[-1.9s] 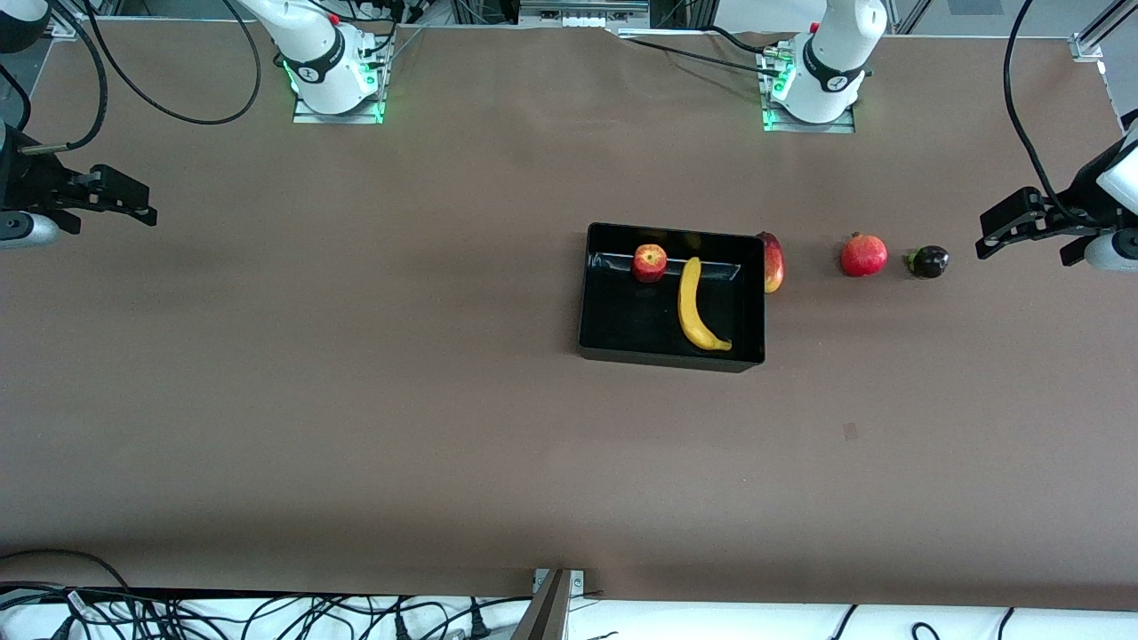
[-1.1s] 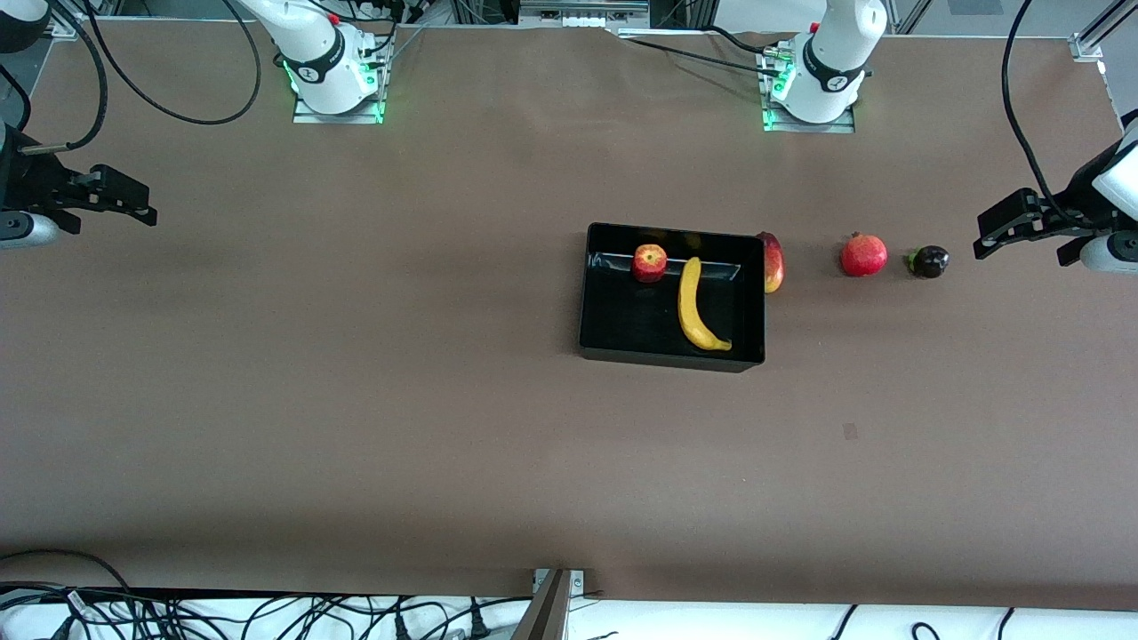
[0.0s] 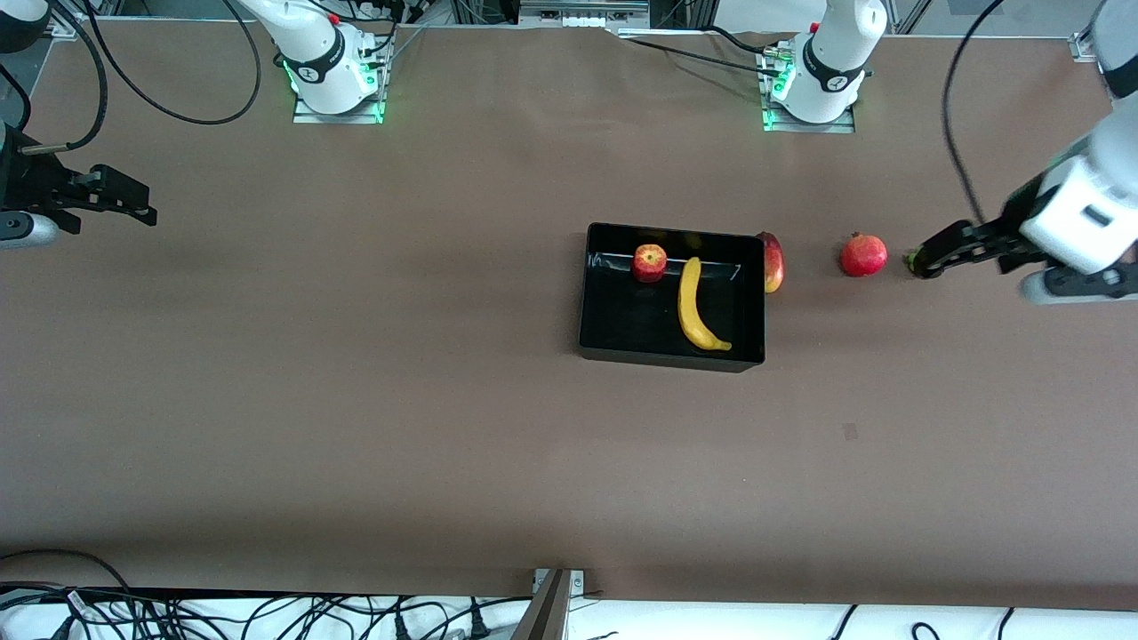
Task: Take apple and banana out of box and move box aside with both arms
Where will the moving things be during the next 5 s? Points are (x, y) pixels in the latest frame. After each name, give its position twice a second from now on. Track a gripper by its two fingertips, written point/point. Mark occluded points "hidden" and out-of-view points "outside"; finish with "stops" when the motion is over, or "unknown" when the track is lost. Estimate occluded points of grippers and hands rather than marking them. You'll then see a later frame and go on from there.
red-yellow apple: (651, 261) (651, 261) (651, 261) (651, 261) hidden hidden hidden (729, 279) (853, 327) (890, 375) (873, 409)
robot's left gripper: (919, 272)/(989, 268) (772, 306)/(830, 296) (683, 331)/(731, 315) (648, 295)/(693, 282) (629, 278)/(672, 268) (632, 270)/(671, 260) (632, 268)/(664, 260) (689, 288)/(725, 280) (827, 328)/(865, 329) (870, 374)/(906, 382) (852, 406)/(887, 414)

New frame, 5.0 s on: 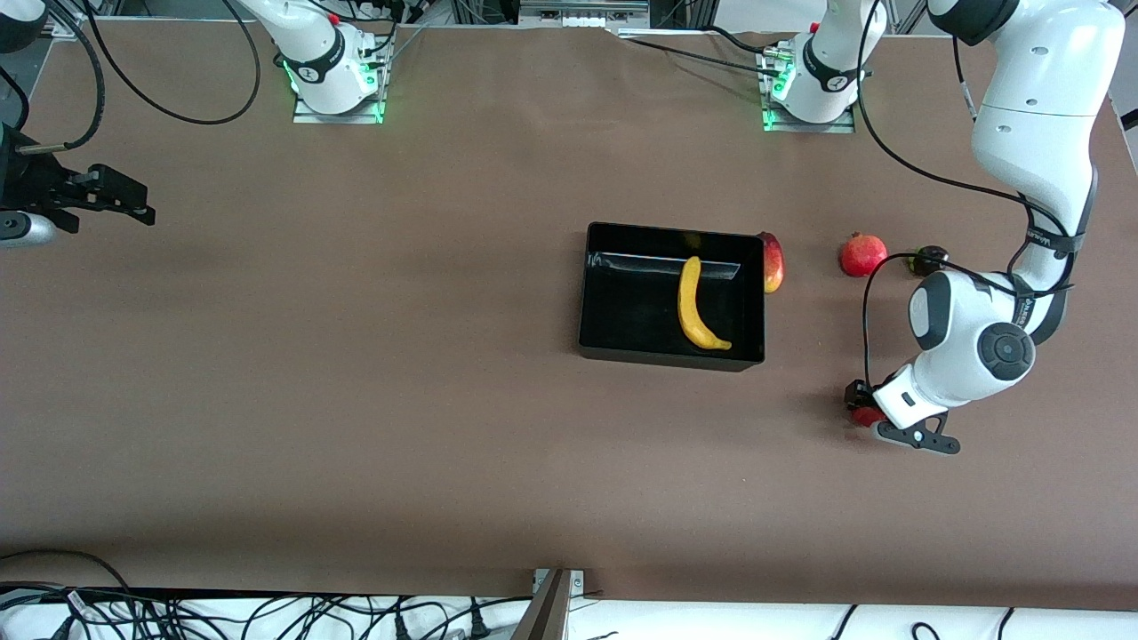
yellow banana: (695, 308) (695, 308) (695, 308) (695, 308) (695, 308) (695, 308) (710, 308) (797, 310) (883, 312) (966, 345) (953, 404)
robot's left gripper: (852, 406)/(887, 414) (862, 403)/(910, 414) (847, 395)/(898, 396) (750, 363)/(799, 347) (692, 322)/(737, 305) (671, 309)/(714, 295) (673, 310)/(700, 301) (702, 292)/(720, 287) (814, 277)/(836, 275) (947, 343)/(968, 347) (929, 400)/(948, 404)
robot's right gripper: (80, 225)/(149, 219) (79, 225)/(149, 219) (79, 225)/(149, 219) (79, 225)/(149, 219) (79, 225)/(149, 219) (79, 225)/(149, 219) (79, 225)/(149, 218) (79, 225)/(148, 218) (79, 225)/(148, 219) (79, 225)/(148, 219) (143, 220)/(206, 207)

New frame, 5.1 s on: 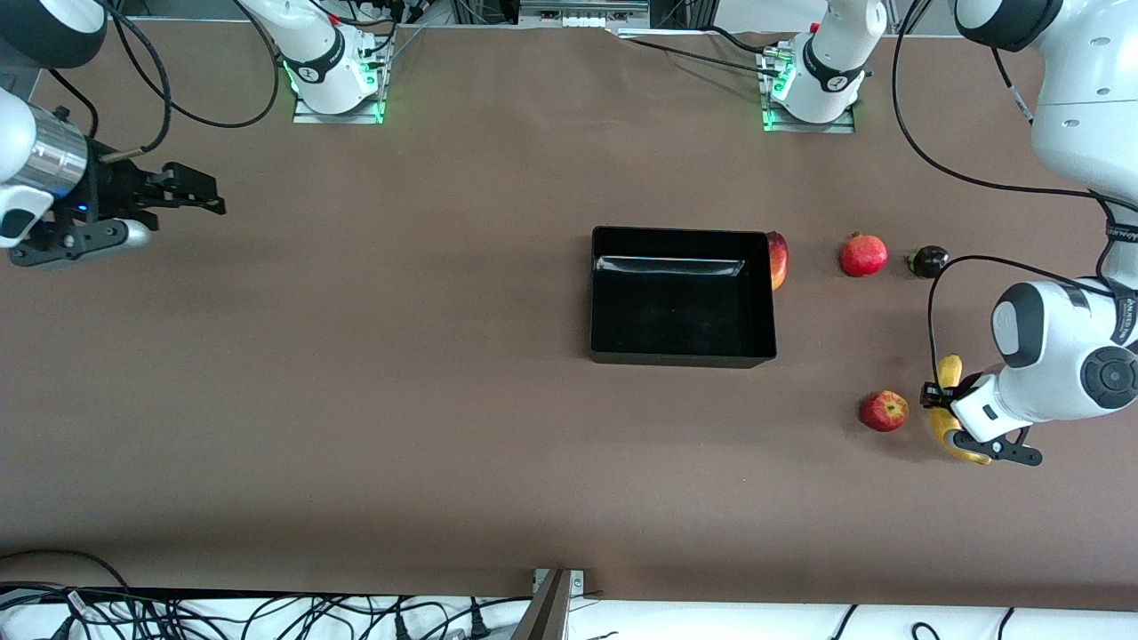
black box: (683, 297) (683, 297) (683, 297) (683, 297) (682, 298) (677, 306) (645, 311) (514, 329) (375, 323) (319, 313) (325, 315)
robot's left gripper: (927, 403)/(945, 408) (927, 417)/(946, 421) (932, 408)/(979, 417) (988, 306)/(1058, 318) (966, 209)/(1044, 229) (944, 200)/(1018, 215) (954, 195)/(1029, 203) stops
robot's right gripper: (159, 223)/(220, 209) (306, 259)/(360, 249) (465, 273)/(518, 274) (535, 278)/(582, 281) (576, 286)/(599, 288) (590, 289)/(593, 289) (559, 293)/(563, 294) (423, 310)/(426, 310) (267, 310)/(270, 310) (234, 299)/(237, 299) (210, 294)/(241, 294)

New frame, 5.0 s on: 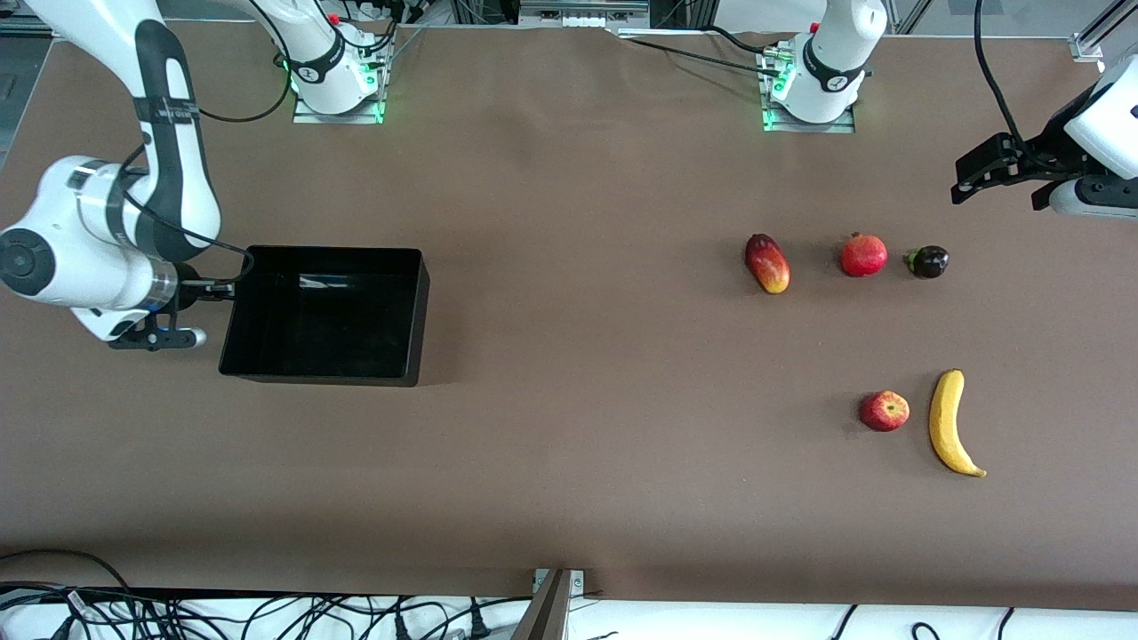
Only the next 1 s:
robot's right gripper: (209, 294)/(241, 294) (113, 291)/(180, 285) (97, 266)/(168, 256)

